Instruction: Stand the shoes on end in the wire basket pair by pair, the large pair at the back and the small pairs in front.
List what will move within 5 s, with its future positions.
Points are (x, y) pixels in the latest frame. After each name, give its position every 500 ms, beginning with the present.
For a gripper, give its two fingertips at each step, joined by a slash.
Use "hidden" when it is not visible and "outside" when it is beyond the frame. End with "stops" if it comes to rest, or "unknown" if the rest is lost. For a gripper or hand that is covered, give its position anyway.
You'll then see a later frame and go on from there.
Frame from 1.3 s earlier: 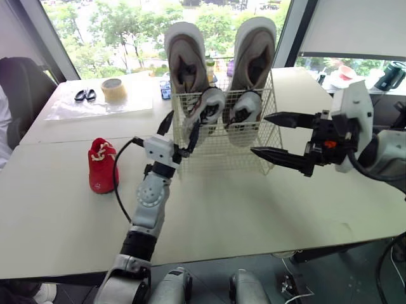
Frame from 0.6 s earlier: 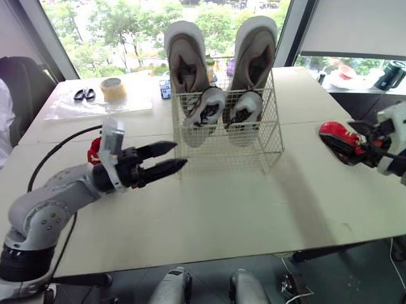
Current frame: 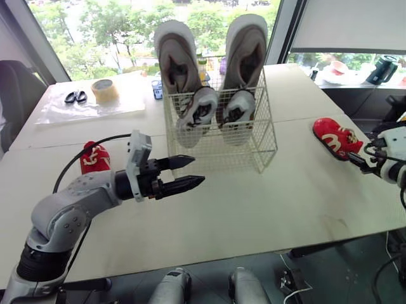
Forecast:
small red shoe with cream laces: (338, 139) (334, 138) (311, 132) (275, 124) (242, 118) (225, 125) (226, 117) (227, 105) (229, 92) (233, 93) (242, 114)
left gripper: (195, 158)/(206, 178) (196, 155)/(206, 175) (196, 145)/(206, 163) (196, 130)/(204, 145) (192, 117)/(200, 129) (190, 119)/(200, 127) (191, 117)/(199, 119) (192, 109)/(200, 110) (193, 101)/(200, 100) (193, 100)/(201, 101) (192, 111)/(203, 117)
right gripper: (358, 141)/(347, 153) (350, 143)/(346, 152) (331, 137)/(330, 145) (305, 125)/(304, 135) (278, 117)/(279, 128) (263, 114)/(261, 133) (277, 83)/(261, 130) (262, 80)/(249, 108) (246, 77)/(238, 87) (240, 83)/(235, 84) (248, 103)/(244, 110)

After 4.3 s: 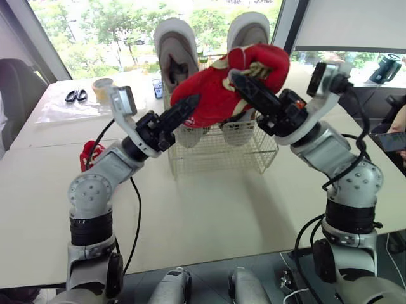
small red shoe with cream laces: (230, 85) (238, 105) (247, 126) (254, 137) (258, 135) (258, 135) (260, 136) (261, 136) (263, 136) stops
small red shoe with cream laces: (96, 169) (96, 169) (96, 169) (96, 169) (96, 169) (96, 169) (102, 164) (131, 136) (160, 108) (189, 92) (202, 112)
left gripper: (193, 96)/(200, 94) (193, 107)/(202, 111) (192, 118)/(203, 127) (180, 124)/(195, 137) (142, 118)/(163, 128) (102, 129)/(120, 134) (100, 151)/(105, 157) (125, 126)/(131, 130) (149, 100)/(157, 102) (175, 87)/(185, 88) (190, 107)/(199, 109)
right gripper: (237, 75)/(231, 74) (244, 95)/(240, 99) (252, 115)/(249, 125) (270, 118)/(265, 137) (299, 88)/(286, 121) (280, 70)/(268, 112) (244, 81)/(237, 128) (244, 86)/(236, 130) (245, 91)/(236, 132) (247, 95)/(237, 135) (250, 96)/(240, 136)

